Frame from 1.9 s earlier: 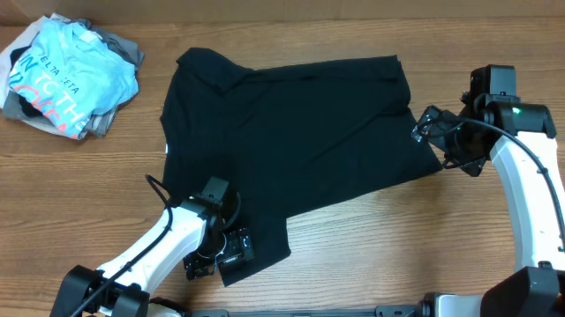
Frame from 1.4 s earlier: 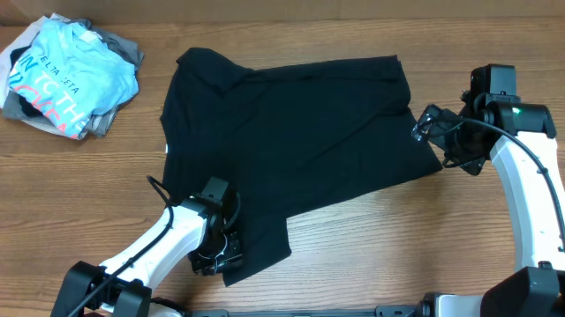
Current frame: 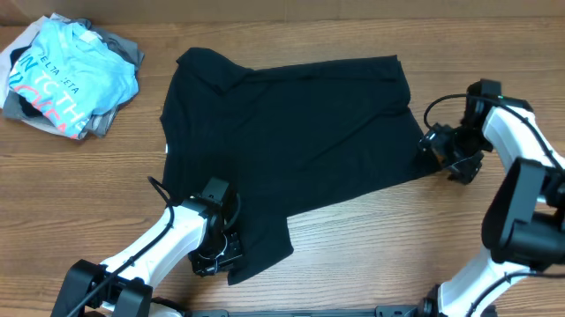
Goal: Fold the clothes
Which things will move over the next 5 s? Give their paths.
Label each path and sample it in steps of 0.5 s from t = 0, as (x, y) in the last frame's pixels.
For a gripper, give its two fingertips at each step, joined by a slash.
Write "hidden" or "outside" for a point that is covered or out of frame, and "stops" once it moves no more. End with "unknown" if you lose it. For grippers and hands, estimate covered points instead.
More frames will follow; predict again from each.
black t-shirt: (279, 146) (279, 146) (279, 146) (284, 147) (293, 157) (303, 174) (309, 179) (316, 180) stops
robot's left gripper: (229, 269)/(229, 269) (229, 269)/(229, 269) (231, 270)/(231, 269) (228, 268)/(228, 268) (217, 275)/(217, 274) (211, 288)/(212, 288) (197, 289)/(225, 279) (205, 255)/(243, 243) (204, 254)/(248, 239) stops
robot's right gripper: (420, 154)/(450, 177) (421, 159)/(443, 176) (431, 169)/(431, 169) (439, 166)/(439, 166) (461, 175)/(461, 175) (471, 195)/(472, 196) (457, 172)/(490, 209) (450, 109)/(475, 131) (412, 95)/(432, 117) (424, 66)/(449, 84) (416, 82)/(442, 92)

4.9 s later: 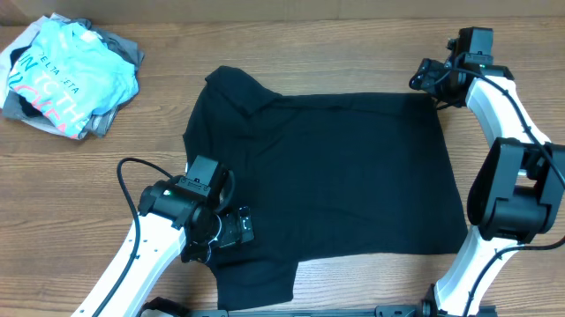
robot's left gripper: (207, 251)/(250, 236) (206, 251)/(249, 236) (207, 251)/(250, 236) (206, 250)/(249, 235) (205, 250)/(248, 235) (206, 247)/(249, 233) (204, 219)/(245, 201) (230, 117)/(270, 102) (266, 113)/(296, 92) (262, 106)/(292, 86) (256, 97)/(276, 82)
robot's right gripper: (416, 80)/(442, 91) (415, 94)/(439, 102) (424, 95)/(435, 98) (427, 101)/(427, 101) (440, 67)/(440, 67) (443, 52)/(479, 70) (399, 25)/(432, 43) (406, 38)/(432, 64) (444, 58)/(472, 87) stops

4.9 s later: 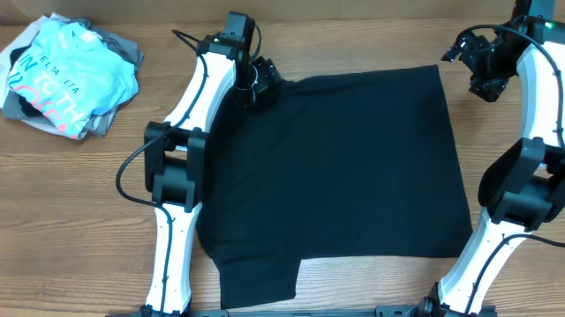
black t-shirt: (325, 173) (325, 173) (325, 173) (325, 173) (325, 173) (324, 174) (324, 175) (323, 177) (321, 181) (322, 185) (322, 190)
robot's left gripper: (256, 99)/(278, 84) (259, 94)/(269, 86) (261, 96)/(267, 92) (260, 97)/(267, 93) (260, 97)/(267, 93) (260, 98)/(266, 94) (255, 100)/(256, 100) (249, 91)/(249, 91) (238, 116)/(238, 116) (227, 129)/(227, 129) (231, 141)/(231, 141)
robot's right gripper: (443, 60)/(471, 88) (445, 52)/(473, 80) (431, 38)/(460, 59) (416, 65)/(446, 80) (427, 72)/(444, 79) (435, 76)/(436, 76) (437, 79)/(437, 79) (440, 82)/(440, 82) (443, 88)/(443, 88) (450, 95)/(450, 95) (456, 116)/(456, 116)

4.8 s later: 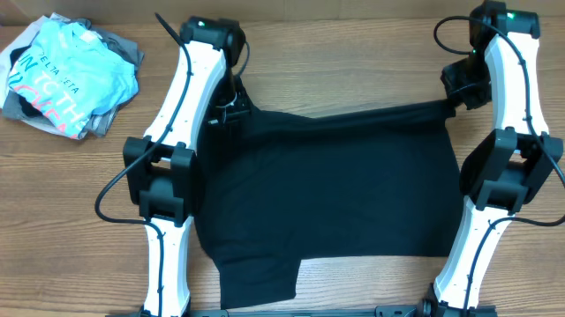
robot's left gripper: (229, 137)/(229, 136) (229, 149)/(230, 149) (227, 161)/(227, 161) (217, 163)/(225, 162) (214, 161)/(226, 160) (203, 133)/(240, 128) (217, 128)/(246, 127) (226, 121)/(239, 121) (229, 136)/(229, 136) (219, 144)/(219, 144) (216, 153)/(221, 152)
robot's right gripper: (455, 109)/(455, 109) (455, 117)/(455, 117) (460, 123)/(460, 123) (465, 131)/(467, 134) (447, 127)/(472, 157) (430, 119)/(460, 148) (429, 118)/(459, 146) (429, 118)/(459, 146) (428, 122)/(459, 149) stops

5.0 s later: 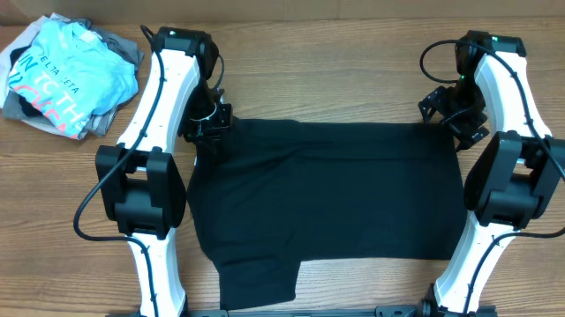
robot's left gripper: (215, 153)/(220, 152) (196, 158)/(225, 153) (203, 172)/(228, 168) (213, 181)/(238, 179) (213, 172)/(237, 171) (209, 172)/(229, 173) (186, 141)/(226, 139) (166, 174)/(195, 166) (201, 170)/(218, 168) (204, 173)/(220, 172) (211, 168)/(223, 166)
robot's right gripper: (427, 124)/(458, 151) (418, 121)/(451, 147) (408, 118)/(442, 143) stops

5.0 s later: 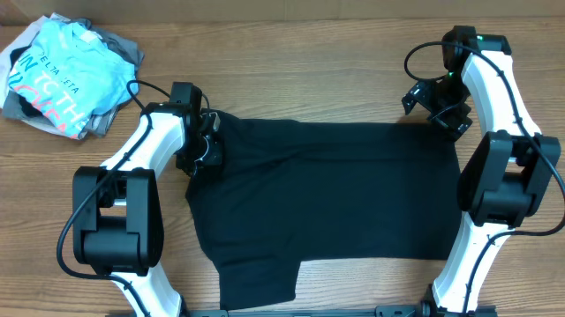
robot's left gripper: (211, 168)/(223, 166) (217, 173)/(217, 173) (201, 163)/(219, 160) (207, 176)/(219, 174) (209, 172)/(219, 171) (214, 171)/(215, 170) (207, 174)/(211, 173) (209, 165)/(217, 164) (214, 164)/(223, 163) (213, 166)/(221, 165) (212, 169)/(220, 168)

